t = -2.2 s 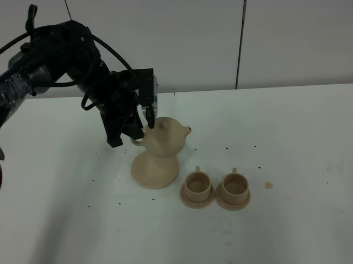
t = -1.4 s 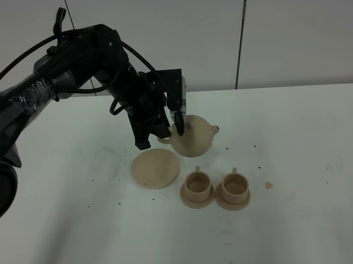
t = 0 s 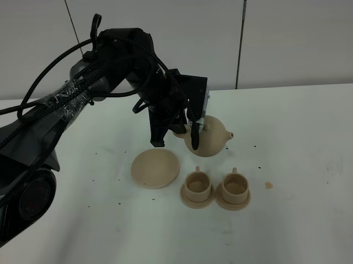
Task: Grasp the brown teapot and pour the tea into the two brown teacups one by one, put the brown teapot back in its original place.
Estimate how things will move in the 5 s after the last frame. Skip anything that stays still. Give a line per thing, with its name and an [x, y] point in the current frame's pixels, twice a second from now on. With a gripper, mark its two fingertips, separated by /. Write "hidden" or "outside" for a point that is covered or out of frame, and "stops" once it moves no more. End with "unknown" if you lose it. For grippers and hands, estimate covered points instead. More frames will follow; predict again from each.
brown teapot: [206, 136] [209, 129] [213, 130] [224, 136] [228, 140] [230, 142] [239, 142] [232, 138] [226, 140] [223, 145] [216, 151]
black robot gripper: [181, 134]/[183, 129] [185, 127]/[186, 122] [188, 128]/[190, 123] [200, 133]/[201, 128] [204, 135]/[205, 131] [206, 137]/[207, 132] [214, 140]/[215, 135] [207, 136]/[208, 131] [201, 138]/[201, 134] [198, 142]/[199, 137] [193, 147]/[193, 142]

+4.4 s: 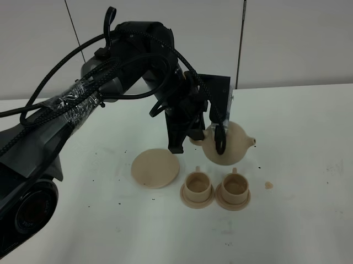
brown teapot: [224, 144] [217, 151] [213, 148] [211, 149] [207, 151] [206, 152] [206, 152] [205, 150] stops
black robot gripper: [200, 141]/[200, 136] [193, 147]/[194, 142] [190, 143]/[191, 138] [187, 142]/[189, 137] [186, 142]/[187, 137] [186, 142]/[187, 137] [186, 142]/[188, 137] [186, 139]/[188, 134] [186, 136]/[187, 131] stops

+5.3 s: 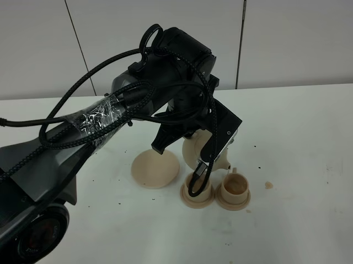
brown teapot: [205, 150] [206, 151] [207, 151] [210, 152] stops
black robot gripper: [188, 137]/[190, 132] [190, 137]/[192, 133] [192, 137]/[193, 132] [195, 138]/[196, 133] [197, 138]/[199, 133] stops

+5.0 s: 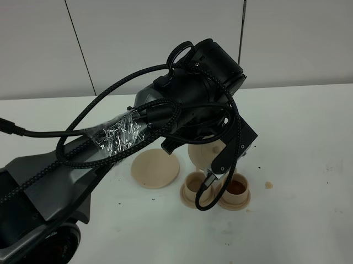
brown teapot: [211, 152] [211, 152] [211, 151] [211, 149] [212, 149] [212, 149] [212, 149] [215, 151] [217, 153] [222, 155] [222, 156]
black robot gripper: [197, 136]/[199, 131] [197, 136]/[199, 131] [197, 136]/[199, 131] [199, 134]/[201, 129] [200, 133]/[202, 128] [200, 133]/[201, 128] [200, 133]/[202, 128] [202, 135]/[203, 130] [204, 138]/[205, 133] [207, 142]/[208, 137] [206, 143]/[207, 138]

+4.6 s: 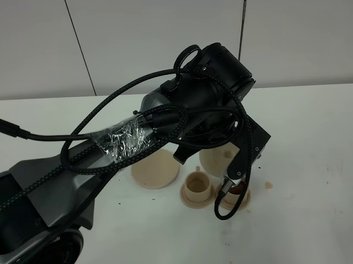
brown teapot: [223, 156] [222, 156] [224, 156] [226, 157] [229, 154] [231, 149] [235, 147] [241, 149] [243, 148] [243, 147] [233, 152]
black robot gripper: [208, 142]/[209, 137] [206, 143]/[207, 139] [206, 146]/[207, 141] [208, 147]/[208, 142] [209, 147]/[208, 142] [209, 145]/[208, 140] [211, 146]/[210, 141] [218, 151]/[216, 146] [221, 151]/[218, 147] [221, 151]/[218, 147] [210, 156]/[207, 152]

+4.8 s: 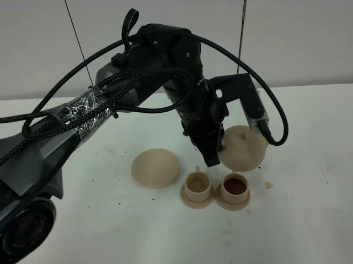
brown teapot: [242, 148] [212, 161] [186, 168] [163, 172] [154, 162] [156, 156] [161, 153] [162, 153] [166, 155] [165, 156] [162, 153]
black robot gripper: [220, 152]/[217, 148] [190, 164]/[187, 160] [163, 171]/[161, 167] [140, 175]/[138, 170] [129, 164]/[128, 159] [131, 158]/[130, 153] [136, 155]/[136, 150] [138, 155]/[137, 150] [142, 156]/[142, 151] [141, 156]/[141, 151] [139, 151]/[139, 146]

